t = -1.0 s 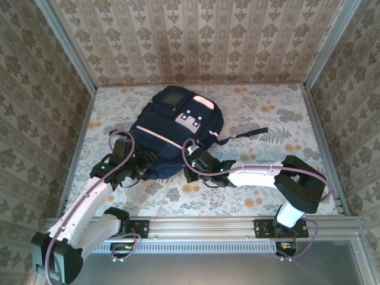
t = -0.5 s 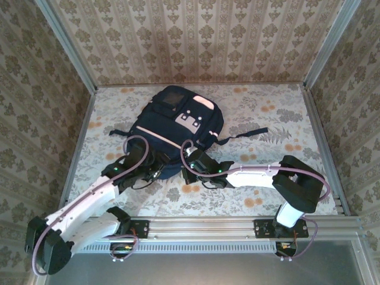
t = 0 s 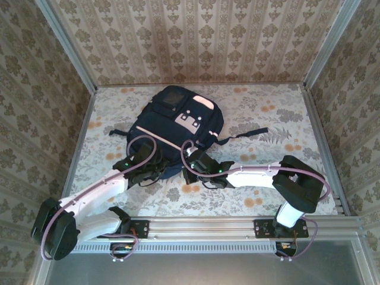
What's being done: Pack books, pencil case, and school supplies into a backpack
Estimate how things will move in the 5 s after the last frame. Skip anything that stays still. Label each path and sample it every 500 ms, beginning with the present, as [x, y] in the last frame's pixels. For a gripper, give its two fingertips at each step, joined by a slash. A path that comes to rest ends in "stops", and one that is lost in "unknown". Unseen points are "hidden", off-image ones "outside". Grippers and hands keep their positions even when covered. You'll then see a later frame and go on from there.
navy backpack: [175, 130] [173, 129] [174, 130] [183, 133] [195, 138] stops
left gripper: [167, 162]/[168, 164] [159, 162]/[160, 164] [162, 160]/[163, 162] [165, 152]/[168, 155] [153, 142]/[161, 148] [128, 135]/[152, 141] [106, 145]/[138, 145] [108, 143]/[138, 143] [110, 134]/[138, 134] stops
right gripper: [182, 169]/[183, 166] [190, 164]/[191, 161] [199, 158]/[200, 155] [215, 152]/[215, 148] [235, 140]/[242, 135] [241, 132]/[266, 125] [244, 144]/[276, 139] [251, 142]/[282, 140] [264, 137]/[295, 140] [264, 135]/[294, 138] [259, 133]/[289, 135]

